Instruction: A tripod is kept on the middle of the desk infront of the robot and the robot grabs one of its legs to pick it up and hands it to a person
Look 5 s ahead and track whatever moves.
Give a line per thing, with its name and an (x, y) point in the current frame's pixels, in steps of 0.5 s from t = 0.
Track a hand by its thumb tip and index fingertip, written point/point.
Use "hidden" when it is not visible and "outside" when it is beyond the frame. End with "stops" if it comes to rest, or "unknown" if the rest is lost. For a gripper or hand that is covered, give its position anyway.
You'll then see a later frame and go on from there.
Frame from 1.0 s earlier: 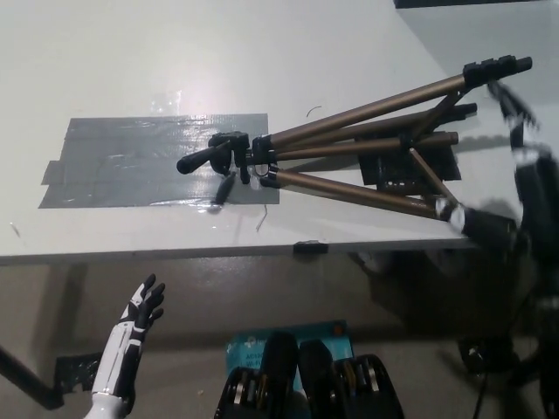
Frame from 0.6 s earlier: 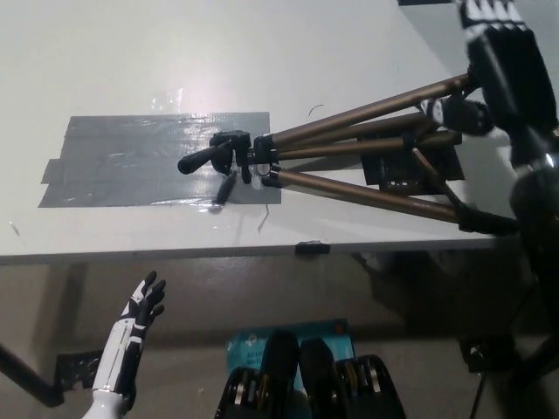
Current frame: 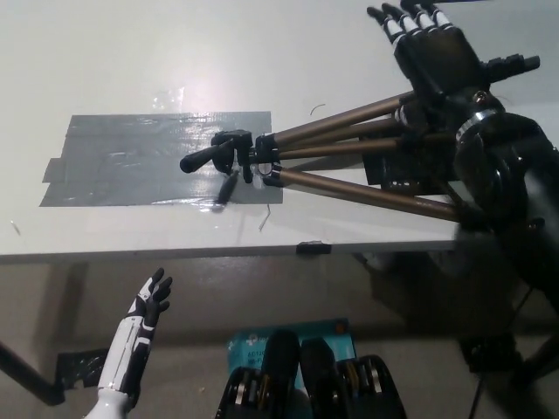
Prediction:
bronze and black tripod: (356, 147) (356, 147) (360, 145) (356, 140) (347, 135) (335, 128) (328, 114) (327, 88) (320, 76) (308, 29) (293, 0)
left robot hand: (169, 291)/(162, 269) (169, 287)/(162, 266) (173, 285)/(167, 265) (173, 285)/(167, 264) (174, 287)/(168, 265) (176, 288)/(169, 266) (185, 292)/(177, 269) (192, 299)/(183, 275) (199, 305)/(188, 279) (203, 314)/(194, 287) (201, 315)/(193, 290)
right robot hand: (397, 116)/(368, 10) (387, 127)/(354, 14) (410, 144)/(378, 54) (398, 139)/(372, 60) (387, 132)/(362, 62) (370, 123)/(346, 48) (345, 87)/(328, 8) (345, 57)/(328, 0) (344, 53)/(319, 0) (329, 21)/(313, 0) (312, 36)/(311, 0)
human hand: outside outside outside outside outside outside outside outside (313, 59)/(324, 97) (278, 0)/(286, 15) outside

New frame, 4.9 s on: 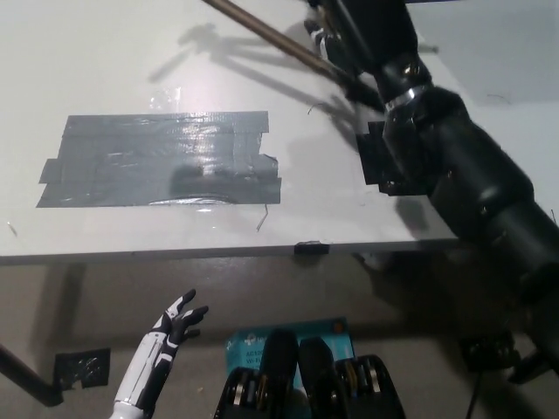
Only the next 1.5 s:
left robot hand: (203, 316)/(194, 291) (195, 310)/(191, 288) (197, 301)/(193, 279) (194, 294)/(190, 272)
right robot hand: (308, 24)/(306, 0) (328, 87)/(332, 0) (384, 211)/(406, 118) (389, 315)/(413, 207)

